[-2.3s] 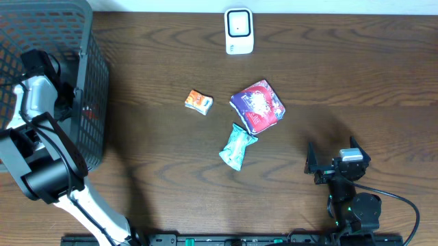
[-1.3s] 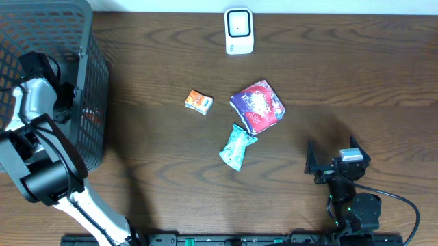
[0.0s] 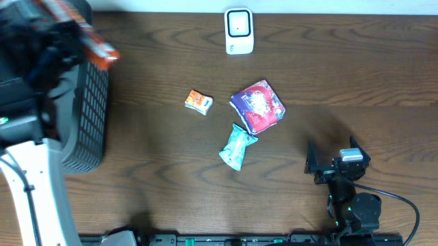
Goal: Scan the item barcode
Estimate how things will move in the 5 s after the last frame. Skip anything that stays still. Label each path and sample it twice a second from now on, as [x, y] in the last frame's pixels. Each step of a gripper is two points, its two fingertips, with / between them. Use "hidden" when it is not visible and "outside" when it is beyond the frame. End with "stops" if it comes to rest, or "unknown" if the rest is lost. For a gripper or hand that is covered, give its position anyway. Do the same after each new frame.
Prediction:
red-orange snack bar: [77, 29] [176, 76] [216, 112] [218, 118] stops
robot's left gripper: [87, 25]/[88, 24] [196, 77]/[197, 77] [211, 107]/[231, 105] [197, 84]/[224, 81] [137, 103]/[175, 92] [102, 119]/[137, 98] [112, 128]/[149, 111] [173, 135]/[207, 144] [185, 139]/[218, 154] [188, 138]/[221, 151] [189, 137]/[222, 150]

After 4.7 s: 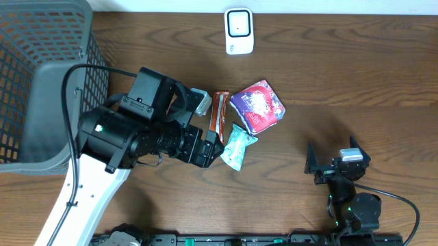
robot's left gripper: [189, 137]/[222, 150] [189, 137]/[222, 150] [189, 138]/[222, 150] [190, 148]/[222, 163] [198, 167]/[228, 183] [206, 176]/[236, 195] [178, 159]/[215, 165] [162, 147]/[200, 147] [142, 141]/[179, 134] [139, 141]/[175, 133] [143, 149]/[179, 142]

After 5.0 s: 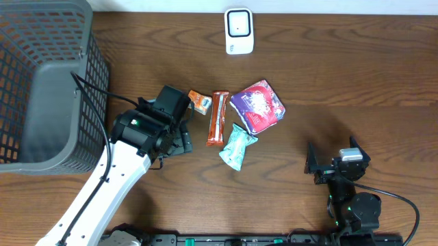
robot's left gripper: [143, 149]/[179, 142] [163, 154]/[199, 153] [161, 152]/[197, 152] [152, 150]/[189, 146] [140, 148]/[177, 138] [120, 154]/[156, 138] [147, 166]/[185, 159] [178, 171]/[215, 177] [190, 176]/[227, 186] [189, 169]/[226, 178] [159, 158]/[197, 156]

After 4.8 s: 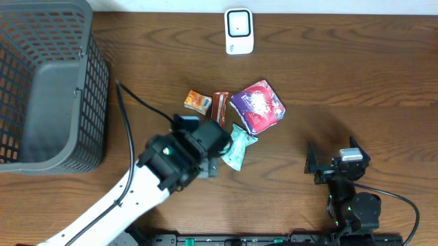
robot's left gripper: [167, 160]/[205, 160] [154, 158]/[192, 154] [131, 168]/[171, 158] [105, 183]/[143, 164] [114, 155]/[152, 139] [119, 120]/[161, 108] [136, 133]/[174, 125] [137, 134]/[174, 128] [120, 137]/[155, 124] stops
robot's right gripper: [309, 142]/[347, 138] [309, 142]/[347, 138] [309, 142]/[347, 138] [309, 142]/[347, 138] [309, 142]/[347, 138] [309, 142]/[347, 138] [309, 142]/[347, 138] [278, 164]/[302, 142] [280, 176]/[300, 144] [276, 142]/[298, 128] [273, 127]/[293, 115]

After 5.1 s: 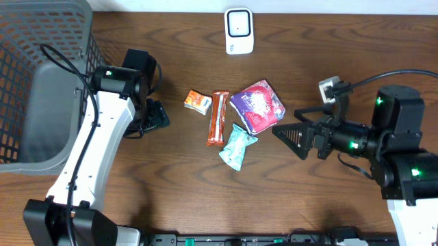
robot's right gripper: [273, 129]/[293, 115] [290, 152]/[320, 142] [300, 175]/[334, 172] [300, 174]/[334, 173] [300, 173]/[334, 174] [300, 171]/[334, 171] [301, 170]/[334, 170] [301, 170]/[335, 170] [301, 170]/[335, 170] [302, 160]/[336, 159] [305, 129]/[336, 132]

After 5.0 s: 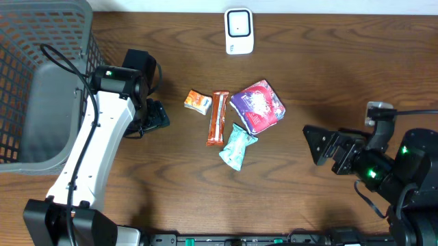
purple and red packet: [258, 107] [258, 107] [258, 107] [258, 107] [258, 107] [258, 107] [258, 107] [257, 108] [261, 110] [306, 107] [293, 113]
robot's right gripper: [305, 128]/[336, 131] [301, 118]/[329, 127] [263, 119]/[293, 126] [230, 125]/[259, 125] [228, 117]/[258, 118] [230, 96]/[259, 98] [260, 88]/[288, 97] [259, 99]/[275, 102] [269, 102]/[269, 102] [318, 101]/[318, 101] [255, 108]/[278, 107]

